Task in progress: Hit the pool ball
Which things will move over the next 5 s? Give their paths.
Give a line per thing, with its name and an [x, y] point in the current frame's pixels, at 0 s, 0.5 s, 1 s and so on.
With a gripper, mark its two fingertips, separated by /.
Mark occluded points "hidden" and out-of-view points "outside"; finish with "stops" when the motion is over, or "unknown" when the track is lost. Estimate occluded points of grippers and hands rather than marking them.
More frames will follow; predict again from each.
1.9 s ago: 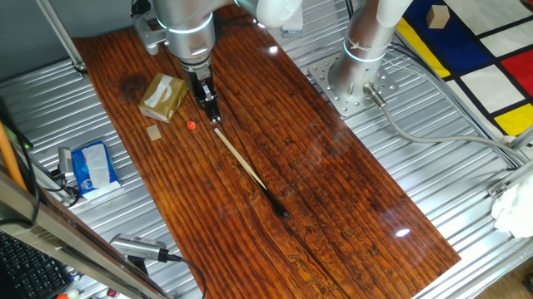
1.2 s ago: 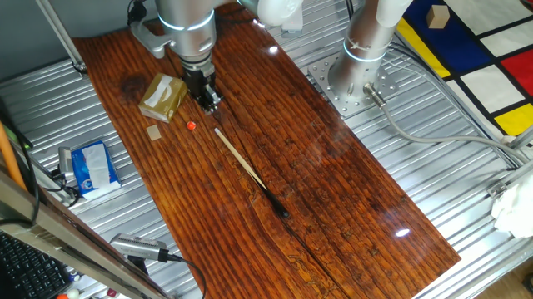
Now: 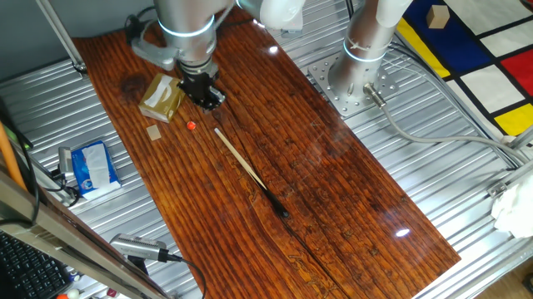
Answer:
gripper: [206, 111]/[206, 111] [206, 114]/[206, 114] [206, 115]/[206, 115] [205, 121]/[205, 121] [205, 128]/[205, 128] stops

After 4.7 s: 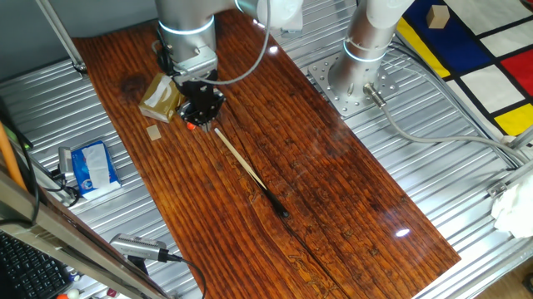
gripper: [205, 129]/[205, 129] [205, 129]/[205, 129] [206, 131]/[206, 131] [215, 143]/[211, 145] [234, 152]/[223, 159] [237, 169]/[231, 173] [243, 179]/[237, 183] [245, 188]/[239, 192] stops

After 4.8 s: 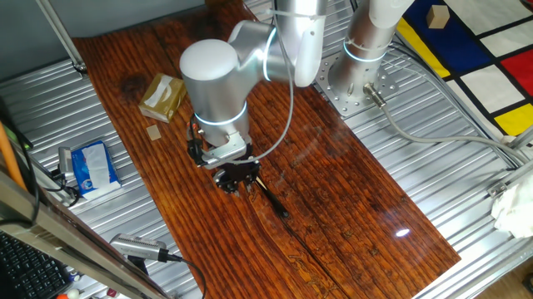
gripper: [245, 190]/[239, 194] [245, 190]/[239, 194] [245, 190]/[239, 194] [255, 188]/[248, 192] [270, 193]/[263, 196] [276, 196]/[270, 199] [276, 200]/[270, 203] stops

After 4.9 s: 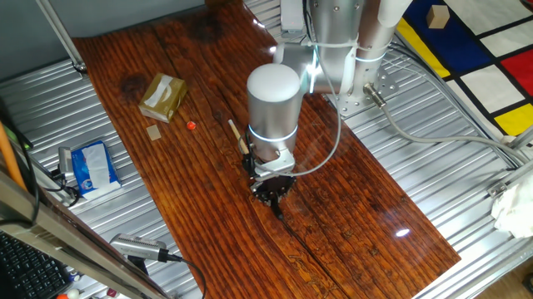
small wooden pool cue with black handle: [257, 171] [253, 172] [247, 172] [241, 173] [238, 180] [236, 180] [236, 178] stops
gripper: [275, 200]/[270, 203] [276, 200]/[271, 203] [277, 198]/[273, 201] [270, 196]/[266, 199] [269, 206]/[265, 210] [266, 206]/[262, 209] [265, 203]/[261, 206] stops

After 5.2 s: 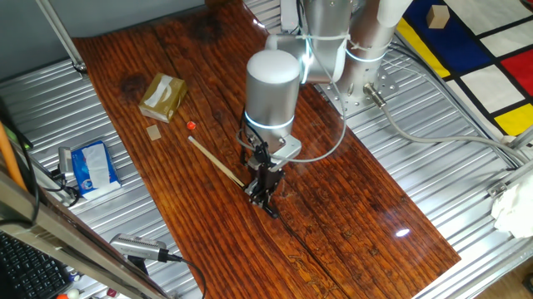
small wooden pool cue with black handle: [233, 177] [232, 178] [230, 176] [229, 175] [230, 174] [232, 172] [232, 172] [232, 171] [230, 166] stops
gripper: [265, 202]/[261, 205] [264, 202]/[260, 205] [262, 200]/[258, 204] [260, 199]/[256, 202] [261, 198]/[257, 201] [261, 198]/[257, 201] [261, 199]/[257, 202] [259, 196]/[255, 199] stops

